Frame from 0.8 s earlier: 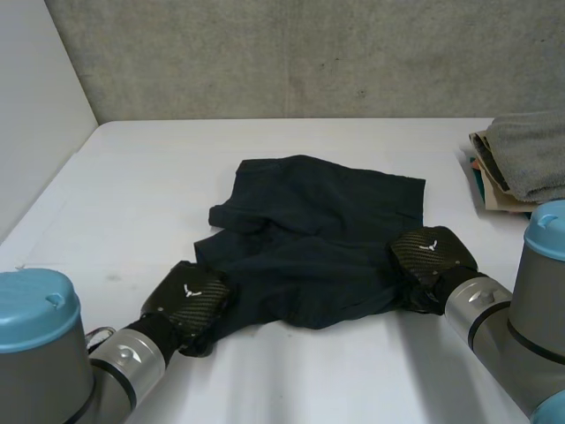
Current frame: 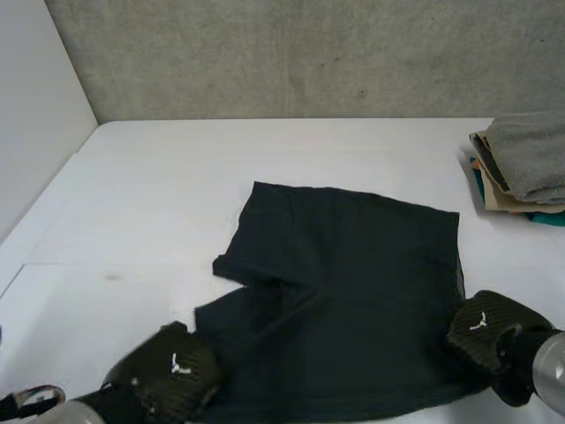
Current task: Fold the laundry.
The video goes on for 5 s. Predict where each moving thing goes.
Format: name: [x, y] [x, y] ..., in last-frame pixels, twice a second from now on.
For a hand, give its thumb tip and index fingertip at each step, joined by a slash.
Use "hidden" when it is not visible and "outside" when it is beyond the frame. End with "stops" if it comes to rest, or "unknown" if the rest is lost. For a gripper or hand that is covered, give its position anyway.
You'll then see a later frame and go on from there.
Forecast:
dark shorts: [331, 309] [353, 231] [349, 233] [353, 238] [358, 243] [334, 254] [340, 260] [334, 259] [333, 249] [410, 151] [538, 70]
left robot hand: [216, 389]/[212, 349] [275, 163]/[290, 129] [278, 172]/[305, 110] [258, 194]/[288, 120] [238, 216]/[271, 130] [291, 175]/[319, 77] [298, 291]/[311, 231] [324, 230]/[377, 146] [337, 219]/[413, 125] [343, 187]/[418, 78] [347, 149]/[417, 25]
right robot hand: [455, 358]/[452, 322] [461, 194]/[452, 168] [457, 212]/[442, 140] [390, 227]/[385, 174] [322, 243]/[328, 208] [379, 210]/[369, 113] [395, 278]/[373, 221] [368, 285]/[352, 230] [352, 266]/[344, 223] [418, 159]/[411, 124] [521, 40]/[512, 4]

